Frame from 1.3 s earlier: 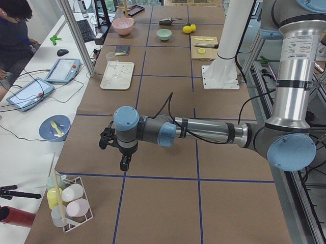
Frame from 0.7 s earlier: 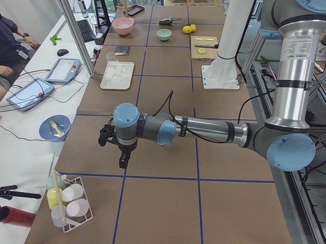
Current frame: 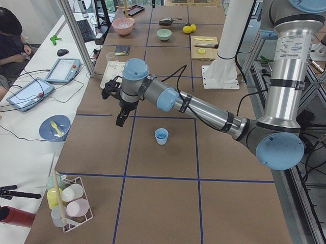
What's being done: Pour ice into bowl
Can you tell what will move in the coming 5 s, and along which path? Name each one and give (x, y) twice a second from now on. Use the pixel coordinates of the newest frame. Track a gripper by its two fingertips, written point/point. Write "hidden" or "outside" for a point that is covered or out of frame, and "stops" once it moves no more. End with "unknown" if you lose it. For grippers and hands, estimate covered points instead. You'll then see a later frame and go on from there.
green bowl: (164, 35) (164, 35) (164, 35) (164, 34) (164, 33) (164, 32) (161, 37) (162, 52) (163, 69) (161, 80) (159, 85)
robot's left gripper: (121, 126)/(129, 112) (137, 119)/(143, 105) (145, 124)/(150, 111) (148, 125)/(153, 112) (150, 125)/(155, 112) (153, 125)/(158, 112) (159, 129)/(164, 116) (164, 128)/(167, 116) (171, 135)/(172, 122) (172, 141)/(173, 128) (170, 143)/(171, 131)
robot's right gripper: (155, 8)/(155, 6) (155, 21)/(156, 18) (161, 28)/(162, 25) (165, 32)/(166, 28) (166, 33)/(166, 31) (167, 30)/(167, 30) (163, 33)/(163, 33) (165, 52)/(165, 51) (166, 67)/(166, 66) (163, 78)/(163, 77) (162, 81)/(162, 81)

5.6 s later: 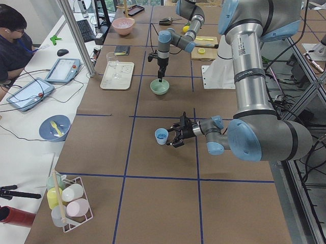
light blue cup: (161, 136) (161, 136) (161, 137) (161, 137) (160, 134) (155, 122) (151, 110) (150, 100) (151, 90) (152, 81) (154, 81)
robot's left gripper: (166, 144)/(167, 131) (166, 143)/(166, 131) (163, 143)/(164, 132) (160, 146)/(161, 134) (159, 147)/(160, 136) (155, 142)/(155, 134) (146, 120)/(148, 112) (145, 101)/(148, 94) (145, 91)/(148, 88) (149, 85)/(152, 84) (150, 83)/(153, 86)
robot's right gripper: (161, 82)/(164, 77) (160, 75)/(163, 68) (159, 67)/(162, 61) (159, 66)/(161, 60) (159, 66)/(161, 60) (159, 66)/(161, 60) (160, 64)/(163, 58) (162, 62)/(164, 56) stops

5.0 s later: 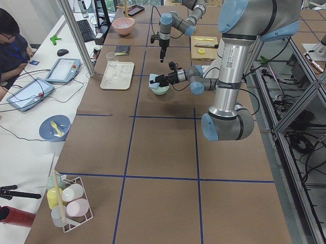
light blue cup: (154, 81) (154, 83) (154, 84) (154, 84) (154, 84) (155, 84) (156, 83) (158, 83) (158, 89) (157, 98) (155, 110)
robot's left gripper: (150, 83)/(153, 86) (150, 81)/(152, 88) (150, 80)/(151, 89) (149, 79)/(151, 89) (149, 79)/(151, 88) (149, 79)/(151, 88) (150, 75)/(152, 84) (153, 78)/(157, 85) (155, 91)/(160, 93) (152, 103)/(156, 100) (151, 123)/(155, 116)

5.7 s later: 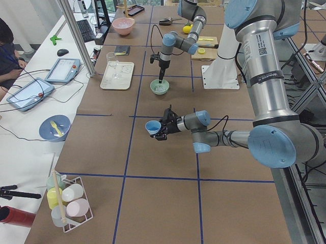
light blue cup: (153, 128) (153, 129) (153, 130) (155, 133) (156, 135) (157, 136) stops
green bowl: (159, 86) (161, 87) (160, 86) (157, 78) (153, 70) (152, 65) (153, 60) (154, 56) (157, 49) (161, 41) (165, 33)
robot's left gripper: (151, 136)/(153, 127) (151, 136)/(153, 127) (150, 138)/(152, 130) (152, 142)/(153, 134) (154, 144)/(156, 133) (156, 145)/(158, 133) (161, 143)/(163, 131) (167, 140)/(171, 128) (169, 133)/(174, 121) (156, 125)/(163, 115) (138, 121)/(147, 112)
robot's right gripper: (161, 83)/(162, 77) (163, 85)/(163, 81) (163, 83)/(163, 83) (158, 77)/(158, 77) (155, 67)/(155, 67) (153, 62)/(154, 62) (153, 59)/(154, 59) (155, 54)/(155, 54) (162, 45)/(162, 45) (165, 36)/(165, 36) (166, 31)/(166, 31)

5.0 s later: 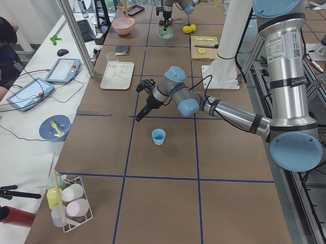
robot's left gripper: (137, 120)/(146, 112) (128, 117)/(138, 110) (124, 119)/(135, 112) (123, 120)/(136, 113) (111, 126)/(125, 118) (123, 154)/(133, 139) (136, 170)/(143, 153) stops
robot's right gripper: (166, 31)/(166, 31) (166, 30)/(166, 30) (165, 29)/(165, 26) (163, 20)/(162, 14) (162, 9)/(160, 4) (163, 5)/(162, 2) (164, 6)/(164, 2) stops

